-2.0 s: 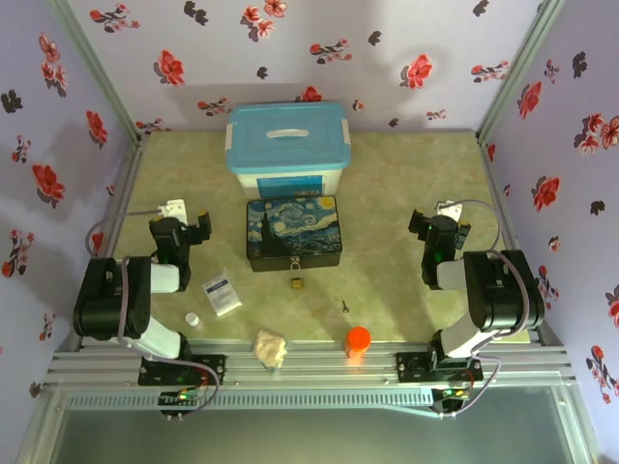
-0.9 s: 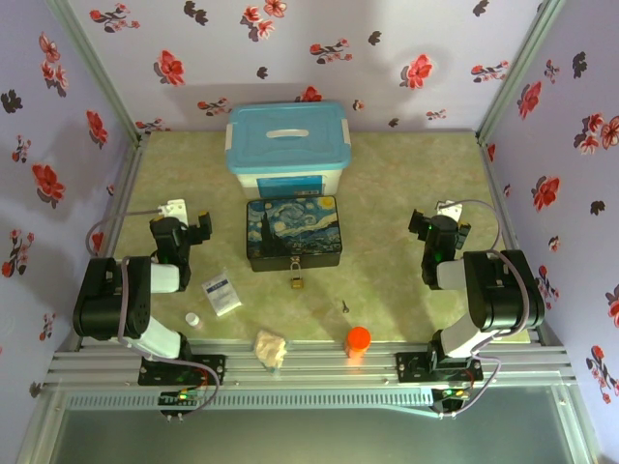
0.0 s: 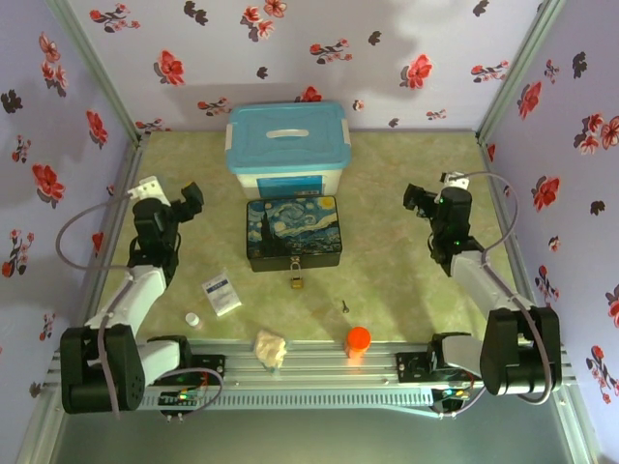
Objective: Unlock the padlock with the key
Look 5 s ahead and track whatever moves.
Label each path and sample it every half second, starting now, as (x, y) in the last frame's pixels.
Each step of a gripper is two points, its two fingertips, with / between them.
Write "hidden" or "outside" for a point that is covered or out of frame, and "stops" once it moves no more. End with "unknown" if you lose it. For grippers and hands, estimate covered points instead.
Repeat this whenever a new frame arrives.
robot's left gripper: (158, 197)/(190, 185) (210, 219)/(238, 211) (241, 237)/(268, 233) (241, 242)/(268, 237) (243, 243)/(270, 236) (244, 244)/(271, 237) (244, 243)/(271, 237) (243, 242)/(270, 235) (243, 242)/(270, 235) (245, 237)/(271, 231) (264, 237)/(281, 232)
robot's right gripper: (416, 187)/(449, 196) (357, 244)/(381, 241) (343, 293)/(360, 287) (340, 305)/(353, 301) (343, 307)/(351, 305) (343, 308)/(352, 305) (345, 311)/(354, 307) (348, 309)/(352, 308) (349, 305)/(349, 305) (349, 296)/(349, 296) (339, 283)/(339, 283)

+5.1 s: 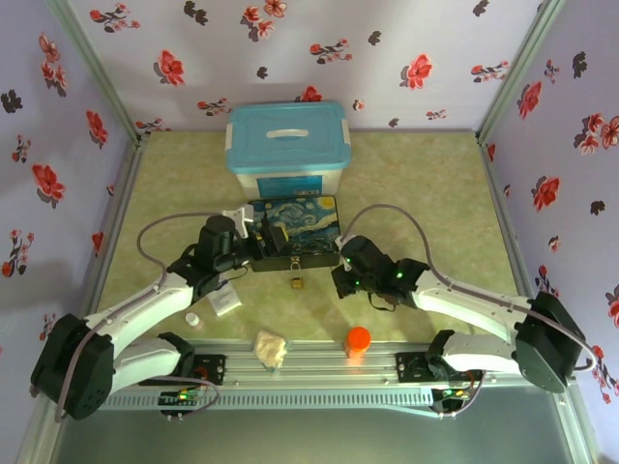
small metal key: hidden hidden hidden hidden hidden (285, 220) (290, 207) stops
robot's left gripper: (272, 240)/(287, 234) (292, 235)/(305, 226) (296, 231)/(305, 223) (298, 229)/(302, 226) (297, 225)/(297, 225) (289, 199)/(289, 199) (288, 199)/(288, 199) (290, 195)/(290, 195) stops
robot's right gripper: (337, 274)/(337, 274) (318, 242)/(318, 242) (308, 237)/(308, 237) (301, 235)/(301, 235) (298, 233)/(316, 222) (290, 214)/(304, 207) (296, 203)/(298, 199) (292, 205)/(292, 202) (288, 207)/(289, 204) (290, 204)/(290, 203) (294, 208)/(294, 208)

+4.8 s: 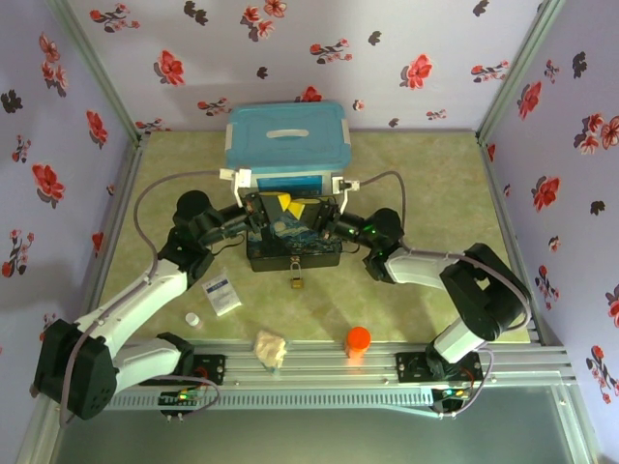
small metal key: (289, 206) (296, 211) (318, 231) (321, 237) (324, 244) (325, 250) (323, 256) (321, 263) (315, 262) (309, 258) (309, 257)
brass padlock: (297, 277) (297, 277) (297, 277) hidden hidden hidden hidden (292, 255) (294, 247) (295, 241) (295, 238)
Starry Night tin box: (294, 233) (294, 233) (294, 233) (294, 233) (294, 233) (292, 231) (288, 226) (284, 221) (285, 219) stops
robot's left gripper: (290, 196)/(290, 196) (272, 190)/(284, 192) (278, 255)/(295, 258) (284, 283)/(300, 285) (292, 283)/(305, 284) (299, 279)/(304, 280) (301, 274)/(304, 273) (297, 261)/(300, 260) (302, 252)/(304, 250) (302, 246)/(304, 245) (302, 242)/(303, 241)
robot's right gripper: (292, 205)/(292, 205) (301, 214)/(301, 214) (325, 232)/(325, 232) (328, 243)/(328, 243) (331, 246)/(331, 246) (332, 249)/(332, 249) (328, 254)/(328, 254) (324, 263)/(324, 263) (316, 267)/(316, 267) (312, 261)/(312, 261) (314, 260)/(314, 260)

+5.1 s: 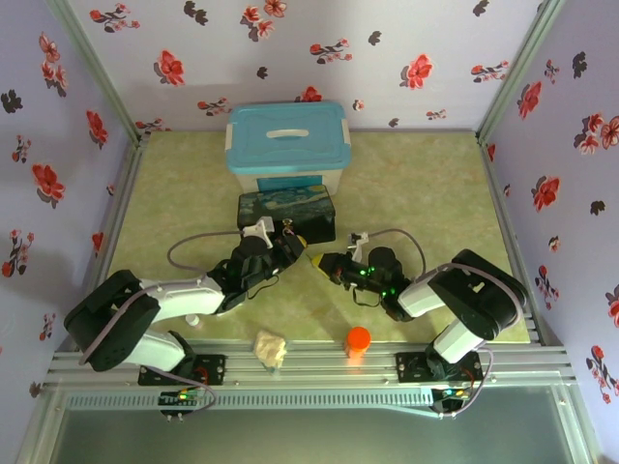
small metal key: (309, 257) (308, 253) (308, 251) (308, 243) (308, 241) (311, 245) (314, 251) stops
robot's right gripper: (315, 260)/(315, 260) (312, 256)/(312, 256) (313, 253)/(313, 253) (311, 244)/(311, 244) (310, 243)/(310, 243) (314, 246)/(314, 249) (318, 251)/(319, 254) (315, 253)/(315, 253) (321, 257)/(327, 260) (328, 277)/(341, 265) (319, 275)/(326, 264)

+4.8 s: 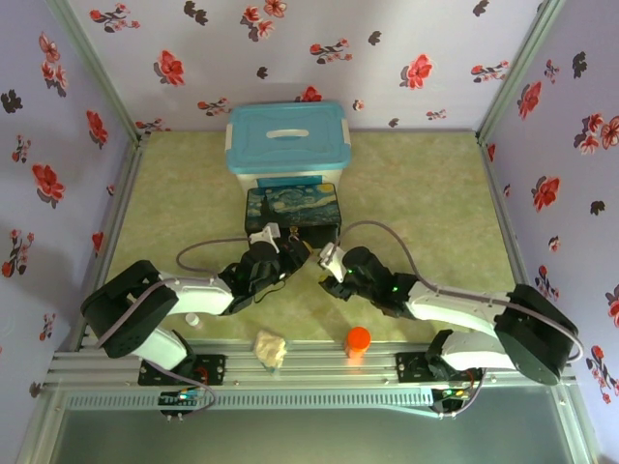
small metal key: (313, 254) hidden hidden hidden hidden hidden (301, 285) hidden hidden hidden hidden
brass padlock: (301, 244) (302, 244) (300, 243) (297, 243) (296, 250) (294, 259) (293, 269) hidden hidden hidden hidden
robot's left gripper: (308, 249)/(310, 247) (310, 249)/(311, 247) (310, 248)/(311, 246) (307, 249)/(309, 247) (305, 253)/(307, 252) (303, 267)/(305, 265) (298, 275)/(301, 274) (289, 276)/(295, 275) (285, 278)/(292, 278) (275, 280)/(284, 280) (272, 279)/(280, 280)
robot's right gripper: (324, 276)/(333, 264) (314, 267)/(320, 258) (314, 259)/(317, 255) (311, 258)/(312, 258) (308, 266)/(315, 258) (316, 263)/(328, 255) (326, 257)/(339, 253) stops

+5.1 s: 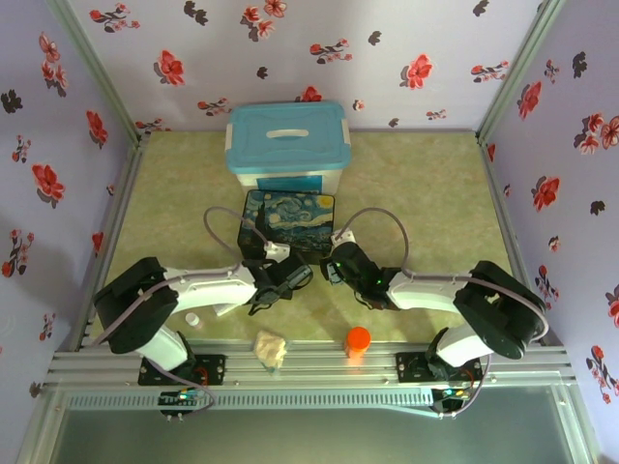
small metal key: hidden hidden hidden (276, 287) (276, 287) (276, 287) (275, 287) (274, 287) (279, 288) (289, 288) (292, 286)
brass padlock: hidden hidden hidden (279, 276) (279, 276) (279, 276) (278, 274) (279, 274) (283, 275) (294, 274) (298, 271)
robot's left gripper: (272, 278)/(280, 279) (274, 278)/(281, 280) (275, 281)/(289, 284) (253, 260)/(287, 258) (242, 258)/(269, 252) (241, 258)/(269, 252) (241, 259)/(269, 253) (242, 259)/(269, 253) (242, 259)/(269, 252) (239, 253)/(269, 246) (246, 233)/(272, 230)
robot's right gripper: (326, 259)/(339, 255) (327, 260)/(340, 256) (326, 259)/(340, 255) (308, 266)/(326, 259) (280, 272)/(294, 268) (275, 273)/(287, 271) (275, 274)/(285, 272) (276, 273)/(282, 272) (282, 274)/(286, 273) (294, 274)/(297, 274) (298, 271)/(301, 272)

